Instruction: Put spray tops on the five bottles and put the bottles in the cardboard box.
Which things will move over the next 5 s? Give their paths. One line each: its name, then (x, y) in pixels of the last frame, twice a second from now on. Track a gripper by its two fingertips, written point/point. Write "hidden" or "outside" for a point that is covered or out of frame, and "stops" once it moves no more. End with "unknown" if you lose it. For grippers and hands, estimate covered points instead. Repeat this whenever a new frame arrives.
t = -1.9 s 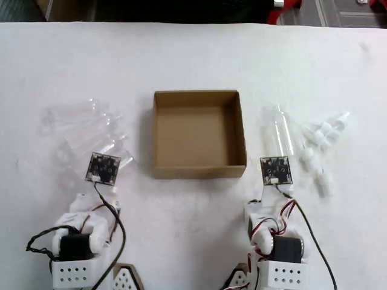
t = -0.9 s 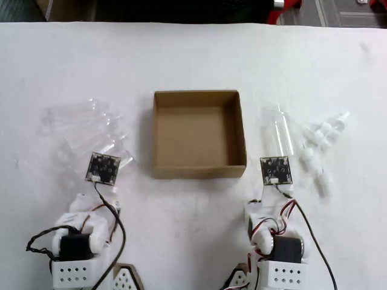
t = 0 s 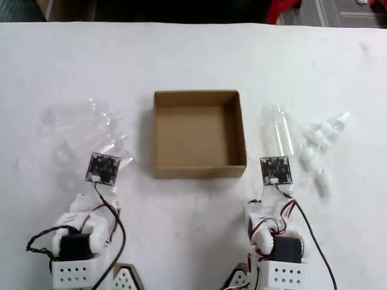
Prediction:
left gripper: (99, 183)/(102, 184) (91, 171)/(93, 172) (79, 151)/(82, 154) (65, 152)/(74, 158) (75, 143)/(85, 155) (75, 133)/(84, 150) (74, 123)/(84, 139) (79, 113)/(90, 130) (84, 103)/(95, 122) (88, 97)/(99, 116) (88, 98)/(97, 117)

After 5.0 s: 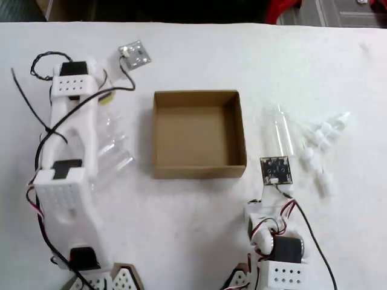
clear plastic bottle: (74, 114) (74, 114) (74, 114) (74, 114) (74, 113) (76, 111) (82, 107) hidden hidden hidden hidden
clear plastic bottle: (91, 130) (91, 130) (91, 130) (92, 132) (93, 137) stops
clear plastic bottle: (100, 152) (100, 152) (100, 152) (101, 152) (103, 156) (105, 159) (105, 159) (105, 159) hidden (105, 159) (105, 159)
clear plastic bottle: (111, 172) (111, 172) (111, 172) (112, 172) (114, 176) (116, 178) stops
left gripper: (88, 98)/(97, 117) (88, 100)/(95, 119) (89, 102)/(95, 121) (90, 104)/(95, 123) (91, 104)/(96, 125) (93, 104)/(97, 123) (98, 101)/(101, 115) (118, 78)/(125, 89) (135, 48)/(147, 58) (142, 21)/(157, 28) (153, 40)/(169, 45)

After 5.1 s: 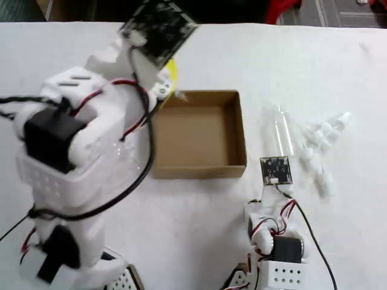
clear plastic bottle: hidden hidden (160, 105) (164, 110) (166, 109) (174, 114) (170, 104) (165, 103) (165, 105) stops
left gripper: (155, 46)/(172, 51) (153, 68)/(169, 74) (169, 82)/(178, 88) (169, 83)/(180, 87) (170, 79)/(180, 82) (178, 88)/(187, 91) (171, 76)/(179, 76) (166, 72)/(174, 72) (166, 72)/(182, 73) (166, 71)/(189, 73) (162, 66)/(192, 68)

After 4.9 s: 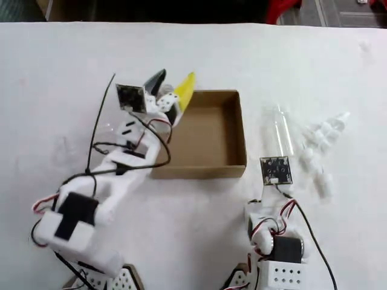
left gripper: (165, 69)/(194, 72) (151, 54)/(185, 54) (98, 80)/(120, 77) (75, 104)/(82, 104) (85, 121)/(89, 121) (90, 118)/(95, 118) (104, 119)/(116, 121) (109, 120)/(125, 121) (109, 121)/(125, 121) (104, 119)/(119, 124) (98, 118)/(113, 126)

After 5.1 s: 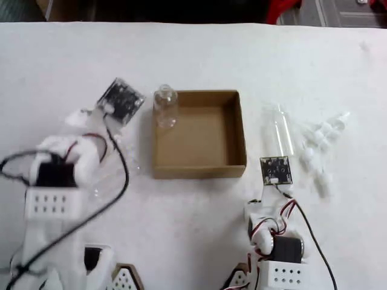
clear plastic bottle: (94, 140) (94, 140) (94, 140) (94, 140) (94, 140) (95, 139) (96, 138) (97, 136) (97, 129) (97, 124) hidden
left gripper: (97, 117)/(111, 127) (100, 116)/(112, 130) (104, 116)/(114, 133) (109, 123)/(117, 140) (110, 126)/(118, 145) (111, 127)/(119, 146) (113, 128)/(119, 146) (114, 127)/(118, 143) (113, 121)/(118, 135) (119, 108)/(124, 119) (131, 88)/(138, 99)

